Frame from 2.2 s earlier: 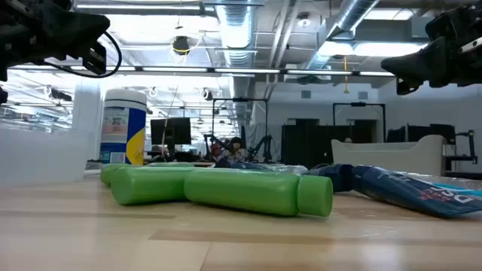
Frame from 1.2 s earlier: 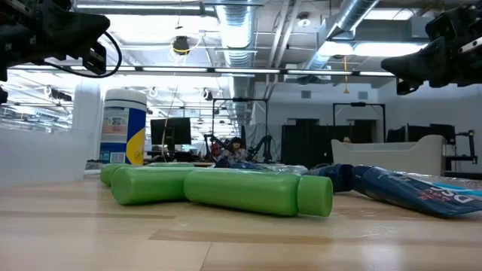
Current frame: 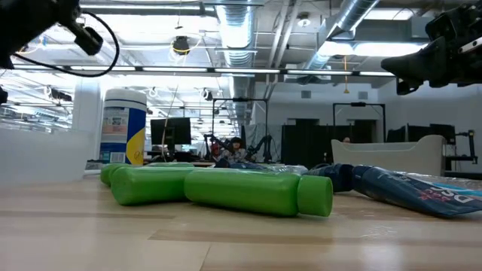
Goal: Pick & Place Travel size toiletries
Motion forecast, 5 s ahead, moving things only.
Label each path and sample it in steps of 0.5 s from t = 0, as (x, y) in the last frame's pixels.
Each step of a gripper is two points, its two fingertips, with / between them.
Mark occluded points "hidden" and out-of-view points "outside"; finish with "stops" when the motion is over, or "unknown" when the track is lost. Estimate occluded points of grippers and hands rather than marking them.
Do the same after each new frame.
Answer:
green travel bottle: (170, 170) (170, 170) (170, 170) (170, 170) (170, 170) (172, 170) (175, 170) (156, 143) (106, 79) (69, 59) (50, 105)
robot's left gripper: outside outside outside (203, 73)/(215, 61) (178, 143)/(192, 141) (160, 161)/(174, 164) (160, 173)/(173, 175) (168, 162)/(179, 162) (144, 68)/(150, 55) (35, 57)/(28, 47) (13, 111)/(5, 108)

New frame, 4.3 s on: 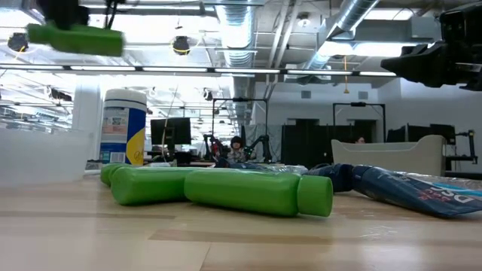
green travel bottle: (76, 40) (58, 87) (39, 133) (24, 171) stops
green travel bottle: (120, 175) (120, 175) (120, 175) (120, 175) (120, 175) (120, 175) (120, 175) (120, 175) (114, 175) (116, 165) (143, 139)
robot's left gripper: (65, 47)/(63, 34) (9, 96)/(0, 92) (6, 127)/outside outside (105, 81)/(106, 54) (148, 89)/(146, 67) (152, 150)/(114, 150) (146, 177)/(99, 179) (134, 189)/(106, 191) (135, 189)/(118, 191) (195, 146)/(185, 149)

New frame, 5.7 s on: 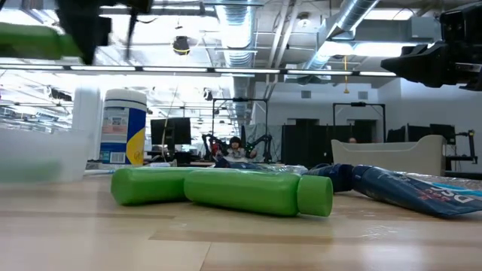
green travel bottle: (26, 41) (1, 107) (6, 128) (14, 174) stops
green travel bottle: (163, 184) (163, 184) (163, 184) (163, 184) (163, 184) (160, 184) (155, 183) (149, 182) (151, 134) (90, 90) (22, 109)
robot's left gripper: (85, 64)/(84, 55) (14, 120)/(19, 118) (32, 123)/(40, 119) (148, 90)/(170, 62) (221, 116)/(251, 91) (203, 167)/(229, 158) (198, 192)/(222, 190) (196, 194)/(205, 193) (212, 157)/(221, 154) (121, 81)/(127, 79) (56, 122)/(63, 124)

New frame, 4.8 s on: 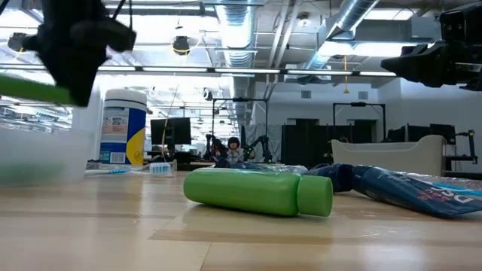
green travel bottle: (26, 90) (15, 139) (17, 175) stops
green travel bottle: (258, 192) (258, 192) (258, 192) (258, 192) (258, 192) (256, 191) (253, 189) (193, 141) (77, 90) (1, 111) (5, 140)
robot's left gripper: (76, 108)/(83, 109) (49, 126)/(58, 130) (137, 102)/(151, 89) (292, 29)/outside (360, 93)/(371, 55) (307, 194)/(298, 206) (282, 205)/(273, 215) (225, 139)/(222, 140) (75, 94)/(79, 86) outside outside

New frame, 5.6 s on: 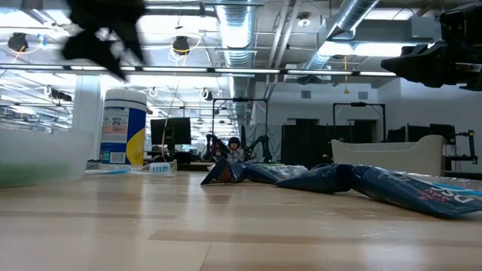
robot's left gripper: (134, 82)/(150, 67) (238, 106)/(252, 93) (264, 123)/(279, 111) (212, 43)/(220, 26) outside outside outside outside outside outside outside
robot's right gripper: (382, 66)/(382, 66) (382, 66)/(382, 66) (382, 66)/(382, 66) (376, 70)/(376, 70) (374, 71)/(374, 71) (369, 76)/(369, 76) (388, 6)/(388, 6) outside outside/(344, 14) (271, 44)/(289, 56) (261, 126)/(284, 126)

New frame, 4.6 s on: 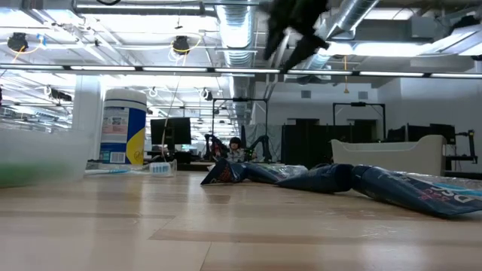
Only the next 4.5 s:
green travel bottle: (273, 171) (273, 171) (273, 171) (273, 171) (266, 162) (248, 139) (209, 81) hidden hidden hidden
robot's right gripper: (262, 62)/(281, 71) (258, 139)/(281, 140) (255, 159)/(280, 160) (256, 171)/(282, 170) (255, 181)/(277, 181) (242, 159)/(255, 161) (189, 41)/(198, 52) outside outside outside

